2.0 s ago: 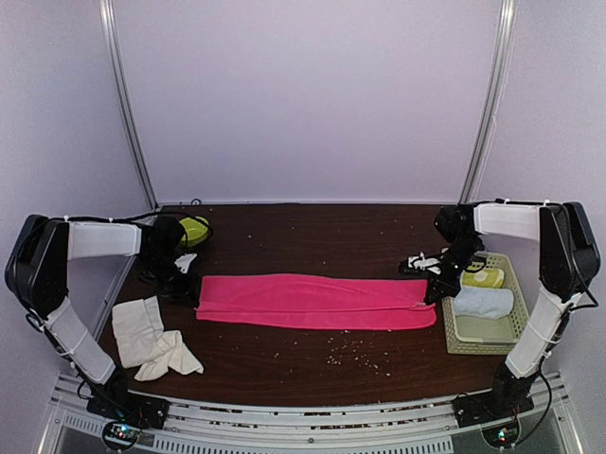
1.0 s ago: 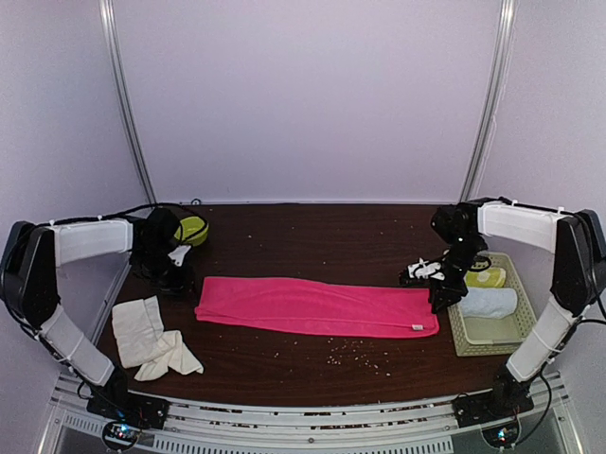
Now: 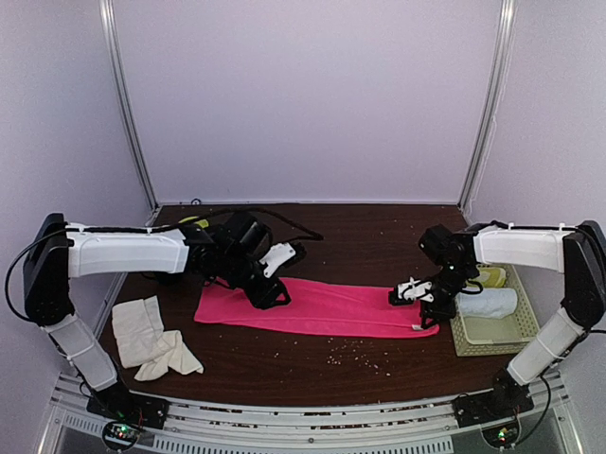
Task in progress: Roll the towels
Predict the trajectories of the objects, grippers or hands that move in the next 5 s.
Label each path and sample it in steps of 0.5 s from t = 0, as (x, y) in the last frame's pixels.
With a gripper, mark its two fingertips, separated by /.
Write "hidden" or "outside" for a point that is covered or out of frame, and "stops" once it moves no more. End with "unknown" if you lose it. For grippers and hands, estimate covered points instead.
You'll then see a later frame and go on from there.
robot's left gripper: (279, 290)/(287, 300) (313, 286)/(319, 301) (337, 315)/(338, 329) (342, 313)/(344, 325) (345, 312)/(346, 322) (338, 310)/(339, 314) (351, 312)/(352, 318) (351, 313)/(352, 318) (349, 310)/(349, 310) (348, 316)/(348, 316) (348, 324)/(348, 324)
robot's right gripper: (423, 327)/(422, 316) (425, 328)/(425, 326) (426, 311)/(426, 311) (426, 312)/(426, 312) (427, 310)/(427, 310) (428, 309)/(428, 309) (428, 309)/(428, 309) (429, 309)/(429, 309) (429, 308)/(429, 308) (430, 314)/(430, 313) (432, 321)/(432, 321)

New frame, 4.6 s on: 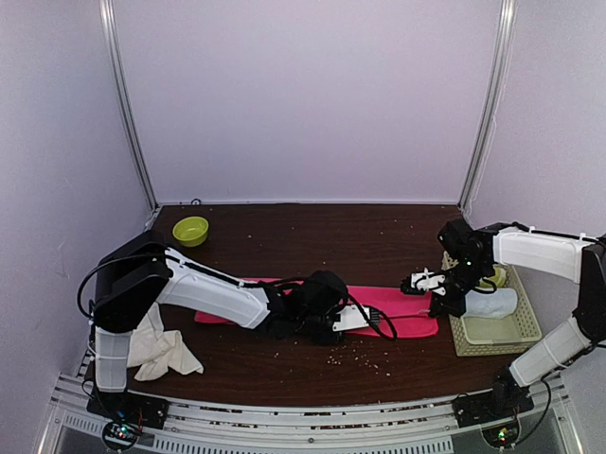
pink towel: (315, 307) (317, 309) (318, 310) (317, 309) (316, 308) (317, 307) (319, 306) (327, 298) (336, 289) (336, 289) (330, 305)
robot's left gripper: (347, 319)/(347, 319) (349, 324)/(349, 327) (310, 299)/(313, 308) (251, 300)/(255, 308) (250, 308)/(253, 310) (224, 305)/(228, 306) (227, 278)/(232, 279) (243, 270)/(245, 271) (259, 229)/(266, 231) (300, 255)/(306, 258) (287, 270)/(293, 273)
robot's right gripper: (430, 314)/(430, 314) (433, 328)/(433, 326) (425, 313)/(426, 302) (412, 303)/(415, 296) (412, 302)/(417, 295) (414, 299)/(418, 291) (414, 285)/(419, 277) (416, 289)/(420, 281) (419, 292)/(424, 284) (418, 307)/(422, 299) (407, 333)/(408, 323)

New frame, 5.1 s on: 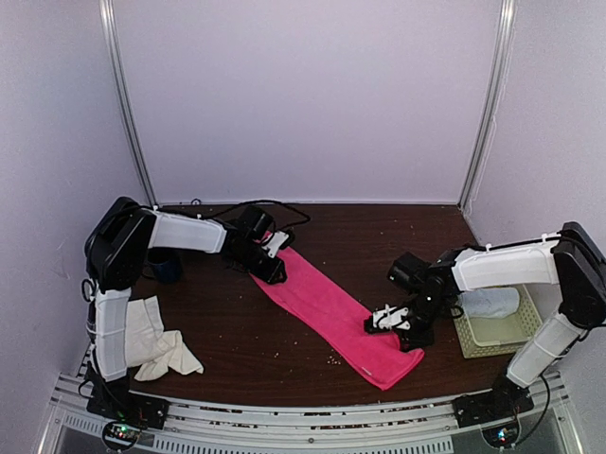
pink towel: (328, 310) (316, 321) (315, 322) (315, 322) (315, 321) (316, 320) (321, 317) stops
robot's left gripper: (280, 276)/(285, 279) (241, 234)/(248, 236) (258, 241)/(264, 242) (286, 226)/(291, 225) (257, 201)/(261, 201) (255, 239)/(255, 239) (279, 232)/(279, 232) (281, 224)/(286, 224) (279, 252)/(284, 254) (272, 294)/(279, 298) (262, 224)/(269, 225)
robot's right gripper: (402, 352)/(401, 341) (393, 353)/(390, 341) (388, 320)/(390, 308) (390, 317)/(393, 307) (366, 280)/(371, 272) (366, 305)/(370, 296) (374, 304)/(378, 296) (371, 294)/(376, 285) (319, 244)/(326, 238) (309, 254)/(315, 250) (342, 290)/(345, 281)

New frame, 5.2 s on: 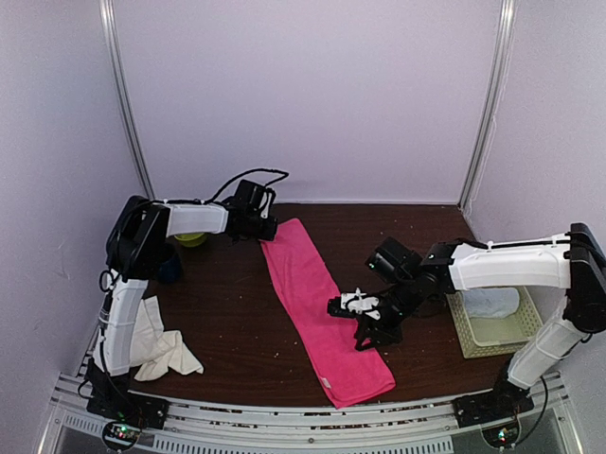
pink towel: (322, 315) (323, 311) (323, 298) (316, 291) (312, 291) (309, 289) (303, 286) (299, 286) (299, 286) (300, 285) (318, 278)
robot's left gripper: (269, 230)/(274, 231) (258, 236)/(263, 236) (233, 257)/(238, 258) (202, 295)/(207, 295) (201, 256)/(208, 256) (216, 277)/(220, 277) (201, 295)/(204, 295) (184, 277)/(192, 276) (186, 283)/(194, 283) (186, 286)/(194, 285) (188, 292)/(196, 292)
robot's right gripper: (357, 348)/(357, 337) (367, 361)/(366, 352) (392, 320)/(392, 311) (398, 300)/(396, 290) (413, 311)/(413, 302) (420, 312)/(422, 303) (414, 274)/(416, 265) (406, 261)/(415, 254) (398, 274)/(409, 269) (404, 274)/(406, 273) (418, 235)/(418, 235)

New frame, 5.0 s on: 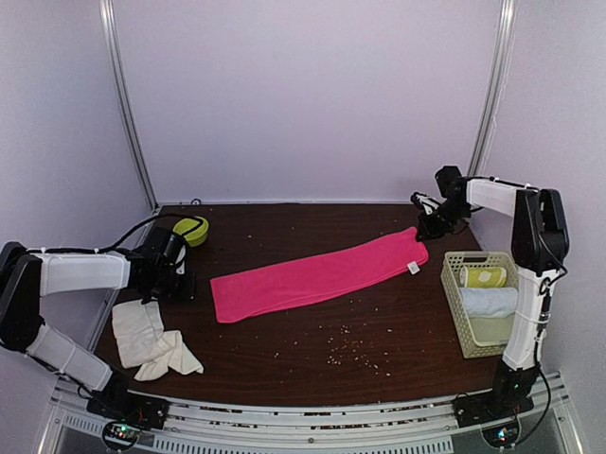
pink towel: (318, 278) (318, 275) (302, 278) (287, 285) (281, 286) (276, 287) (272, 290) (267, 291) stops
robot's left gripper: (187, 291)/(196, 291) (198, 300)/(205, 300) (198, 305)/(204, 305) (199, 305)/(205, 305) (207, 303)/(213, 302) (211, 303)/(217, 302) (212, 302)/(218, 301) (213, 302)/(218, 301) (185, 300)/(194, 298) (195, 298)/(205, 295) (204, 295)/(210, 293)
robot's right gripper: (417, 238)/(418, 238) (401, 213)/(401, 213) (325, 226)/(325, 226) (269, 270)/(269, 270) (250, 273)/(250, 273) (238, 277)/(239, 277) (229, 291)/(230, 291) (222, 290)/(222, 290) (210, 294)/(219, 296) (272, 253)/(279, 251) (299, 286)/(305, 281)

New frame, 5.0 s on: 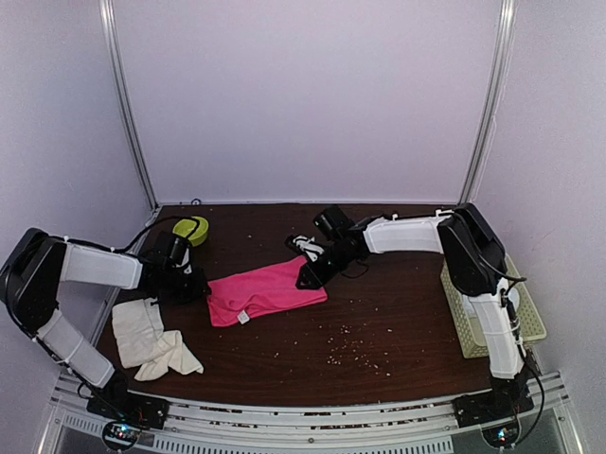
pink towel: (266, 291) (280, 286) (286, 288) (292, 290) (294, 290) (294, 290) (294, 290) (294, 290) (293, 290) (299, 292) (308, 294)
robot's left gripper: (206, 292)/(210, 291) (228, 258)/(228, 258) (215, 263)/(224, 261) (236, 288)/(245, 285) (244, 290)/(253, 286) (239, 297)/(251, 292) (252, 292)/(260, 289) (249, 286)/(250, 286) (223, 303)/(230, 301) (233, 260)/(241, 258) (251, 266)/(258, 265)
robot's right gripper: (300, 286)/(305, 281) (319, 292)/(325, 288) (330, 287)/(337, 282) (329, 264)/(335, 259) (330, 280)/(337, 275) (330, 283)/(336, 278) (329, 285)/(335, 280) (329, 285)/(335, 280) (330, 283)/(337, 278) (330, 260)/(338, 253) (350, 275)/(353, 272)

